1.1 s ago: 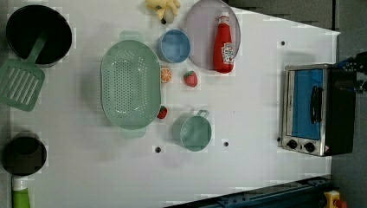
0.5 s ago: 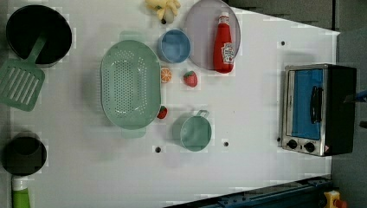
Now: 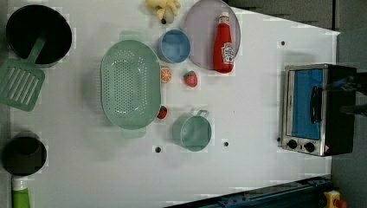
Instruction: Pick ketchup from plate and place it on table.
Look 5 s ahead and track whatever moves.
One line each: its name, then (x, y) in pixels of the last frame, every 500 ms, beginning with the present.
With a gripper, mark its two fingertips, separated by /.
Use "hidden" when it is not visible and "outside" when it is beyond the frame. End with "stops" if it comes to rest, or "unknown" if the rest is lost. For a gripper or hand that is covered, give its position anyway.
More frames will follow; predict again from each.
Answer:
red ketchup bottle: (224, 45) (224, 45) (224, 45) (224, 45) (223, 44) (222, 42) (222, 41) (247, 38) (272, 35) (298, 57) (297, 84)
black robot gripper: (323, 88)/(341, 109) (279, 83)/(299, 96) (256, 69)/(275, 79) (239, 59)/(259, 66) (225, 56)/(244, 61) (212, 56)/(229, 59) (211, 55)/(228, 57) (235, 53)/(252, 55) (259, 51)/(276, 53) (282, 72)/(299, 75) (282, 97)/(298, 101)

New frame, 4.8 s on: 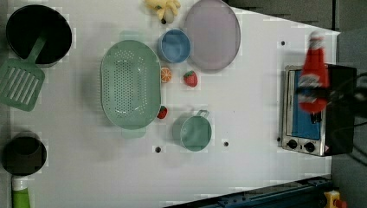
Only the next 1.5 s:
red ketchup bottle: (314, 77) (273, 94) (246, 104) (239, 103)
black robot gripper: (296, 91)/(313, 95) (259, 106)/(275, 109) (239, 112)/(255, 116) (243, 104)/(260, 113)

